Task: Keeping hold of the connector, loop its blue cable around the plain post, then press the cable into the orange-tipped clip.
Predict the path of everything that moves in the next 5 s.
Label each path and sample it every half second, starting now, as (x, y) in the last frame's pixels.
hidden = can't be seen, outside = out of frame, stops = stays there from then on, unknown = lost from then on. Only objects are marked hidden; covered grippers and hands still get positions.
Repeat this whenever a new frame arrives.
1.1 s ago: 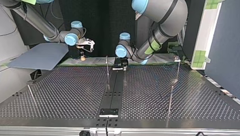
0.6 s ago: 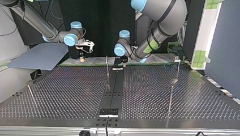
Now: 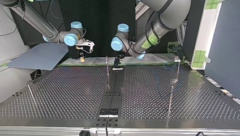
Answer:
robot's left gripper: (121, 60) (116, 53) (110, 55) (109, 58) (112, 57) (113, 56) (113, 56) (115, 54) (114, 50) (116, 48) (116, 47)

